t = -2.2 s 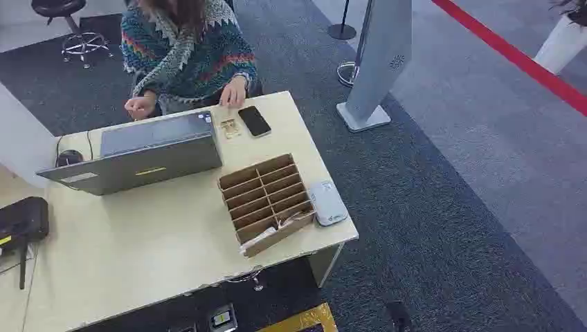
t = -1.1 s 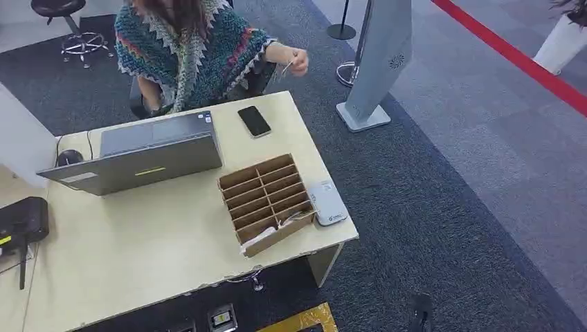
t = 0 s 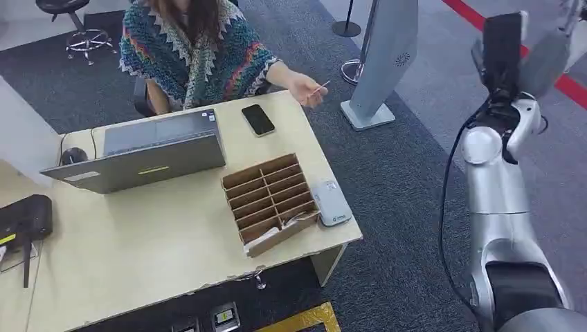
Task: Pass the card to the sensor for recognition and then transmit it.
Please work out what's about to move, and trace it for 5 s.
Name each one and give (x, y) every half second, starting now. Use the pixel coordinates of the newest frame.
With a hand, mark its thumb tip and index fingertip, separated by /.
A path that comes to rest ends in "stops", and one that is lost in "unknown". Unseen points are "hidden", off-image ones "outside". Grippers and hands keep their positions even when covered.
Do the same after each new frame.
beige patterned card: (320, 88) (315, 73) (289, 114) (287, 113) (291, 112) (322, 117) (360, 150) (357, 168) (354, 187) (346, 196) (335, 200)
robot hand: (478, 44)/(569, 2) (353, 79)/(379, 17) (283, 126)/(280, 61) (281, 119)/(277, 81) (285, 113)/(280, 99) (317, 121)/(313, 111) (353, 151)/(351, 142) (351, 171)/(350, 161) (348, 190)/(350, 180) (340, 200)/(341, 190) (329, 204)/(327, 195)
human hand on the right: (323, 88)/(327, 93) (313, 72)/(320, 75) (283, 108)/(292, 109) (279, 112)/(287, 112) (258, 105)/(262, 105) (181, 61)/(175, 66) outside outside outside outside outside

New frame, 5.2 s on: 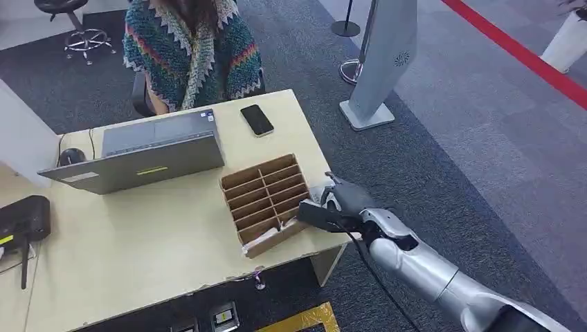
beige patterned card: (330, 201) (329, 200) (329, 199) (333, 185) (328, 142) (290, 100) (252, 96) (246, 103) (244, 123) (240, 134) (239, 134)
robot hand: (324, 205)/(322, 197) (323, 206)/(321, 198) (324, 205)/(321, 197) (327, 190)/(325, 181) (322, 147)/(321, 137) (283, 104)/(280, 93) (247, 99)/(242, 87) (242, 105)/(238, 87) (244, 96)/(246, 62) (254, 129)/(259, 76) (275, 185)/(280, 129)
human hand on the right: outside outside outside outside outside (236, 61)/(241, 61) (234, 86)/(241, 91) (237, 98)/(242, 105) (236, 116)/(240, 125) (207, 66)/(209, 67) (184, 5)/(183, 0)

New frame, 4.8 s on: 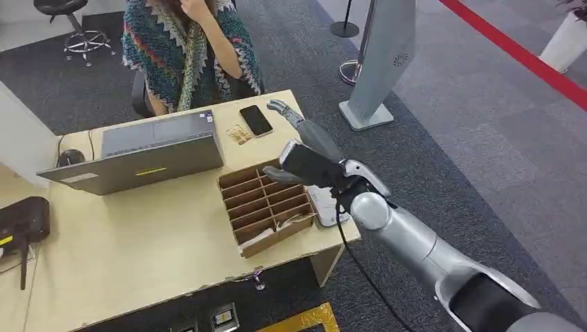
robot hand: (263, 170)/(268, 105) (292, 207)/(299, 163) (295, 236)/(294, 187) (299, 240)/(292, 190) (303, 241)/(291, 191) (300, 244)/(289, 194) (294, 242)/(284, 192) (294, 241)/(285, 192) (298, 238)/(291, 189) (301, 228)/(297, 200) (302, 223)/(299, 208)
human hand on the right: (182, 6)/(182, 0) (185, 5)/(186, 0) (185, 7)/(185, 0) (179, 6)/(176, 0) (177, 7)/(171, 5) (187, 25)/(178, 27) (182, 41)/(173, 43) (185, 35)/(176, 36) (243, 94)/(241, 100) (253, 118)/(254, 125) (250, 123)/(253, 130)

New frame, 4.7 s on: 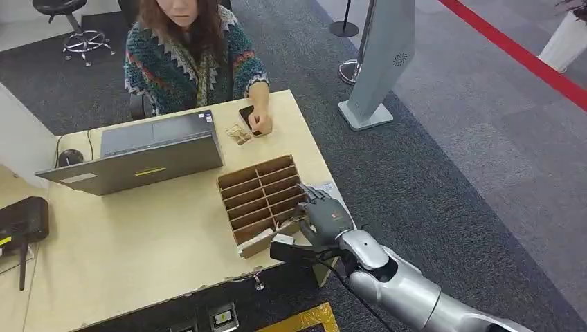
yellow-green patterned card: (293, 220) (298, 222) (302, 212) (296, 182) (280, 150) (264, 117) (252, 103) (246, 116) (230, 138) stops
robot hand: (302, 223)/(299, 205) (303, 223)/(299, 209) (304, 213)/(299, 201) (297, 184)/(291, 172) (280, 151)/(274, 138) (263, 119)/(257, 105) (254, 95)/(251, 70) (256, 86)/(260, 33) (331, 28)/(376, 0) (447, 10)/(545, 4) (516, 87)/(586, 108)
human hand on the right: (250, 122)/(253, 129) (250, 123)/(253, 131) (249, 124)/(252, 132) (249, 120)/(252, 128) (248, 110)/(252, 117) (247, 100)/(251, 106) (246, 99)/(250, 105) (247, 111)/(247, 118) (238, 132)/(237, 140) (254, 132)/(258, 138) (249, 136)/(256, 143)

